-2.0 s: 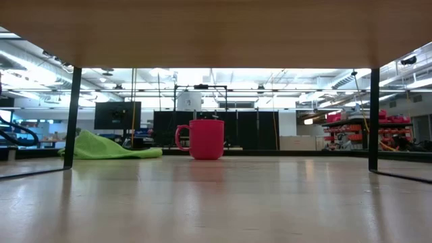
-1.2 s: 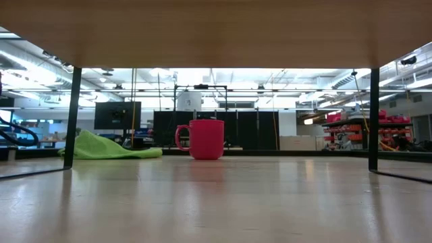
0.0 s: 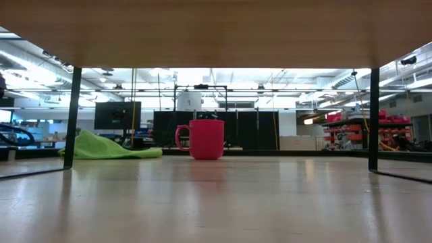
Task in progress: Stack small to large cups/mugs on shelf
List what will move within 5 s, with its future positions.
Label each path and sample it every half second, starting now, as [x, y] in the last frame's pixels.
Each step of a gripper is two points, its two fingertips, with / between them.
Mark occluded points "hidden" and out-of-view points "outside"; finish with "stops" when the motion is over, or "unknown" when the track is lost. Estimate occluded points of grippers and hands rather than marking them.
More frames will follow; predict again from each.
left gripper: outside [194, 101]/[196, 99] [192, 116]/[195, 115] [172, 120]/[175, 120] [174, 123]/[177, 122] [177, 127]/[180, 126] [183, 127]/[186, 126] [191, 126]/[194, 124] [196, 120]/[198, 119] [195, 111]/[198, 110] [195, 115]/[199, 114]

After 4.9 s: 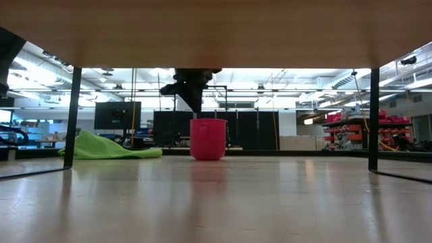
red mug: [208, 139] [208, 139] [208, 139] [208, 139] [208, 139] [208, 139] [208, 139] [198, 122] [183, 94] [167, 65] hidden
left gripper: [196, 113]/[198, 113] [192, 120]/[200, 119] [190, 123]/[199, 123] [189, 124]/[199, 124] [189, 129]/[200, 129] [190, 131]/[197, 131] [191, 130]/[195, 130] outside outside outside outside

